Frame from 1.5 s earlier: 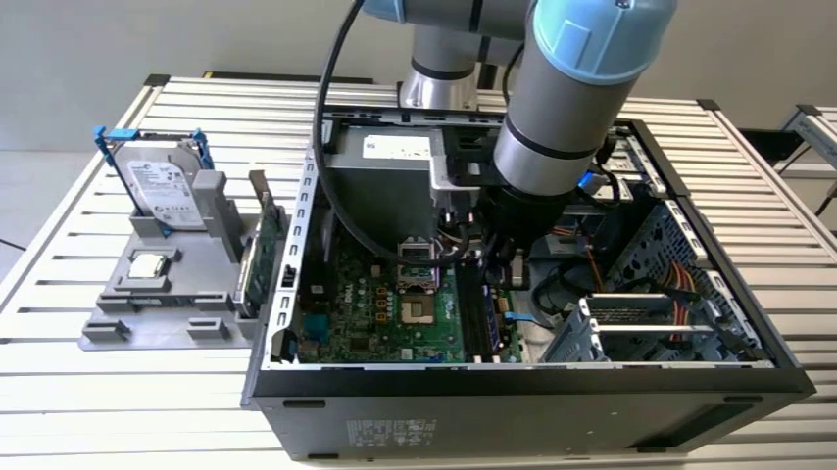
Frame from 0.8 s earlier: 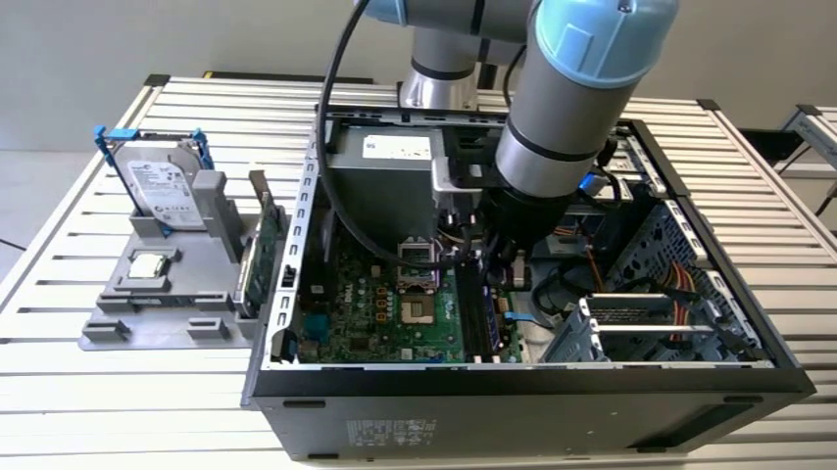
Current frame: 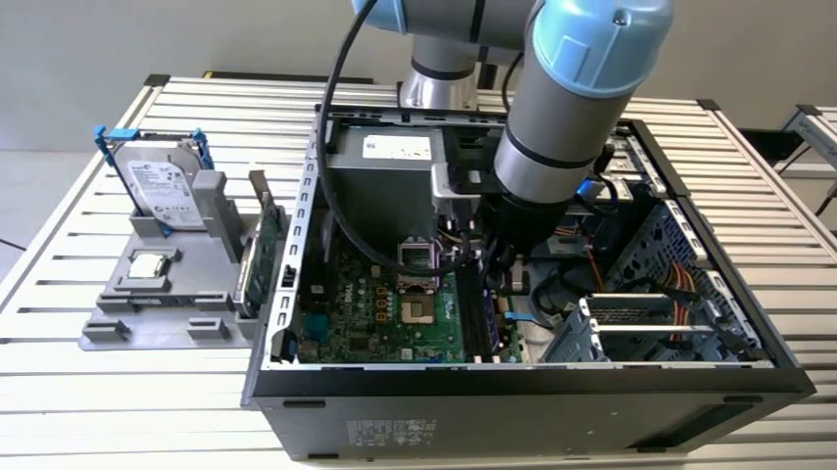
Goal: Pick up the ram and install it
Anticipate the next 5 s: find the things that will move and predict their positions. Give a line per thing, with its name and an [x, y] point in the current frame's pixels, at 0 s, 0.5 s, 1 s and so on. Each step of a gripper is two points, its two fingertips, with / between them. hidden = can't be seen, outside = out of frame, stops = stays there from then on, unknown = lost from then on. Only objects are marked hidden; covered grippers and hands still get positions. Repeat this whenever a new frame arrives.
gripper: [488, 284]/[488, 284] [488, 284]/[488, 284] [488, 286]/[488, 286] [487, 287]/[487, 287] [487, 287]/[487, 287] [487, 285]/[487, 285] [489, 278]/[489, 278] [492, 270]/[492, 270] [493, 264]/[493, 264] [495, 259]/[495, 259] [496, 253]/[496, 253]

